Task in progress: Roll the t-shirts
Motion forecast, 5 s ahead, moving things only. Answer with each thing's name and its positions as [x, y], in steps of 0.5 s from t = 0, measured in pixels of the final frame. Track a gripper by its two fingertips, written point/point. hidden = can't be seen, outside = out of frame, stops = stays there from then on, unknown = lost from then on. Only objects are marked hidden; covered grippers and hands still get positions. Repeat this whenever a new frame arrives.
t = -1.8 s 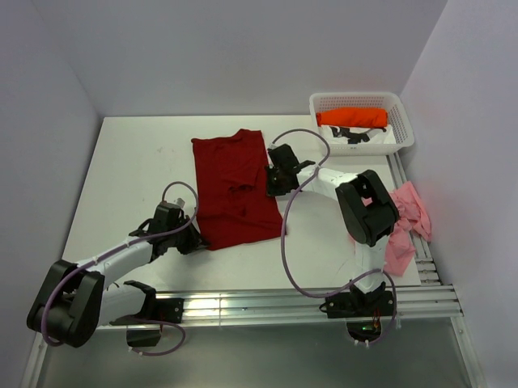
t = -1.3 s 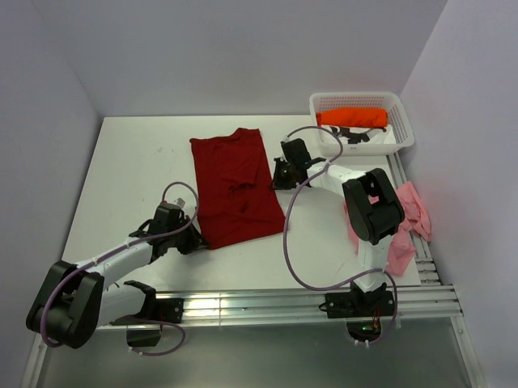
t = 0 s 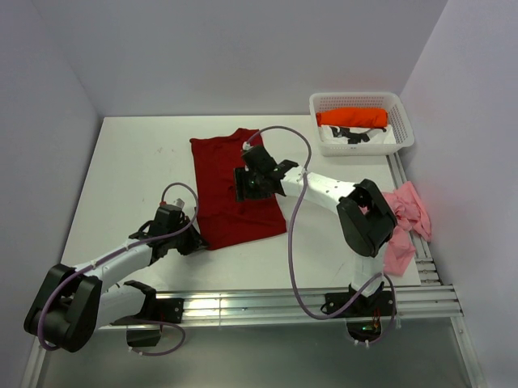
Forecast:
dark red t-shirt: [235, 189] [235, 189] [235, 189] [234, 188] [235, 189] [235, 189] [235, 189] [235, 191] [237, 195] [242, 199] [245, 203]
robot's right gripper: [236, 200]/[252, 198] [236, 212]/[246, 210] [242, 208]/[242, 208] [237, 193]/[237, 193] [243, 198]/[255, 197] [269, 198]/[283, 198] [277, 224]/[291, 226] [278, 230]/[279, 231] [285, 234]/[285, 234] [290, 239]/[290, 239] [295, 241]/[295, 241]

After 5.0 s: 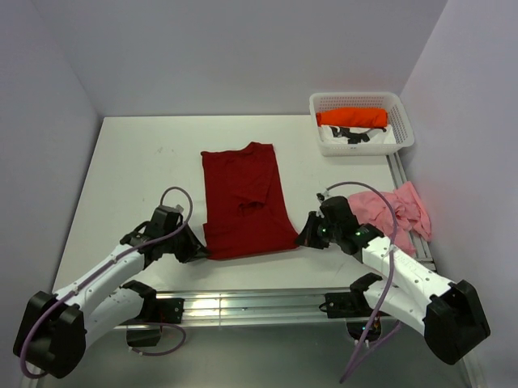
dark red t-shirt: [245, 204] [245, 201] [246, 206] [246, 190] [246, 172] [247, 179] stops
robot's left gripper: [209, 253]/[209, 253] [207, 244]/[207, 244] [214, 258]/[214, 258] [235, 237]/[235, 237] [211, 214]/[211, 214] [207, 226]/[213, 222] [205, 236]/[220, 231] [202, 230]/[221, 226] [203, 233]/[215, 230] [202, 229]/[216, 225] [204, 233]/[218, 229]
robot's right gripper: [296, 241]/[296, 241] [293, 238]/[293, 238] [293, 253]/[293, 253] [282, 238]/[282, 238] [286, 214]/[286, 214] [289, 224]/[289, 224] [288, 223]/[298, 225] [286, 225]/[299, 227] [287, 227]/[297, 228] stops

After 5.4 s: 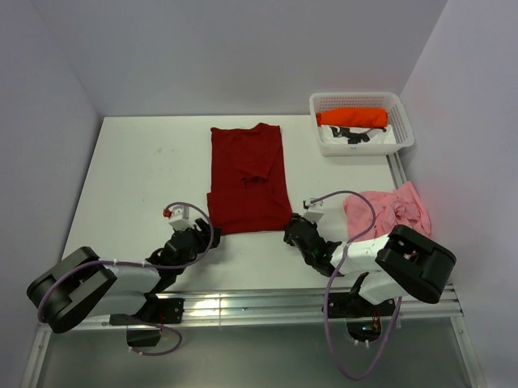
dark red t-shirt: [248, 180] [248, 180] [249, 182] [250, 187] [251, 186] [252, 180] [252, 176] [252, 172] stops
robot's left gripper: [208, 232]/[221, 228] [212, 231]/[220, 229] [216, 230]/[216, 230] [216, 227]/[216, 227] [216, 227]/[216, 227] [215, 208]/[215, 208] [215, 186]/[215, 186] [215, 176]/[215, 176] [218, 171]/[218, 171] [213, 169]/[213, 169] [212, 165]/[212, 165]
robot's right gripper: [286, 225]/[293, 226] [289, 225]/[289, 225] [289, 226]/[289, 226] [287, 230]/[287, 230] [288, 230]/[288, 230] [288, 211]/[288, 211] [287, 190]/[287, 190] [286, 172]/[286, 172] [286, 175]/[286, 175] [286, 172]/[286, 172] [287, 165]/[287, 165]

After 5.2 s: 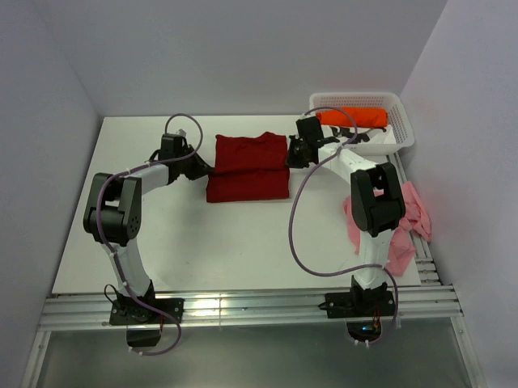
robot's left gripper: [212, 170]/[213, 170] [198, 162]/[212, 152] [224, 174]/[236, 166] [221, 182]/[232, 174] [206, 176]/[223, 168] [197, 203]/[215, 196] [202, 196]/[219, 191] [205, 195]/[220, 191] [208, 199]/[218, 197] [215, 197]/[215, 197] [215, 197]/[215, 197]
robot's right gripper: [286, 165]/[286, 165] [287, 159]/[289, 160] [267, 177]/[267, 177] [281, 180]/[281, 180] [286, 183]/[294, 185] [282, 200]/[293, 201] [280, 197]/[286, 197] [283, 196]/[283, 196] [283, 196]/[283, 196] [282, 196]/[282, 196] [284, 203]/[284, 203]

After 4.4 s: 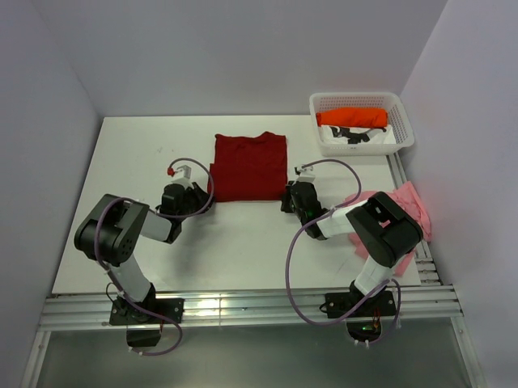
dark red t-shirt: [250, 168] [253, 174] [253, 183] [254, 191] [254, 187] [254, 187] [251, 190] [248, 201] [247, 209] stops
robot's left gripper: [214, 197]/[215, 197] [215, 197]/[215, 197] [215, 206]/[215, 206] [213, 207]/[213, 207] [215, 187]/[215, 187] [220, 188]/[220, 188] [218, 185]/[218, 185] [220, 182]/[220, 182] [220, 165]/[233, 160] [196, 179]/[212, 167] [203, 199]/[216, 186]
robot's right gripper: [282, 196]/[282, 196] [284, 201]/[284, 201] [286, 217]/[286, 217] [290, 217]/[290, 217] [291, 196]/[291, 196] [290, 197]/[290, 197] [285, 203]/[285, 203] [260, 241]/[260, 241] [266, 239]/[276, 238] [244, 223]/[250, 221] [257, 234]/[259, 234]

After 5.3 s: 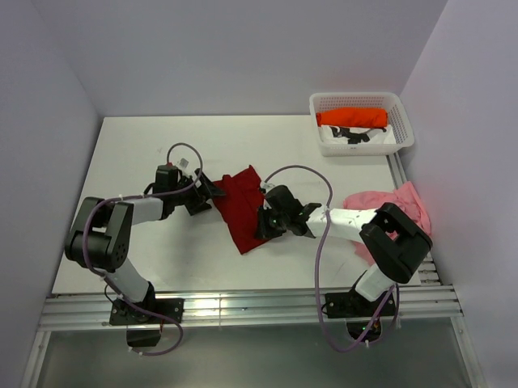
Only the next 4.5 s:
dark red t-shirt: [247, 209] [247, 209] [248, 210] [251, 213] [253, 214] [253, 215] [253, 215] [256, 214] [259, 213] [261, 212]
robot's left gripper: [211, 205]/[224, 193] [215, 194]/[222, 187] [217, 191]/[217, 191] [220, 195]/[220, 195] [221, 195]/[221, 195] [221, 196]/[221, 196] [221, 196]/[221, 196] [202, 193]/[216, 180] [203, 196]/[218, 184] [210, 209]/[225, 198]
robot's right gripper: [256, 236]/[258, 236] [256, 236]/[257, 236] [253, 231]/[271, 224] [217, 225]/[240, 209] [222, 230]/[240, 215] [232, 225]/[245, 214] [242, 218]/[242, 218] [244, 220]/[245, 219] stops

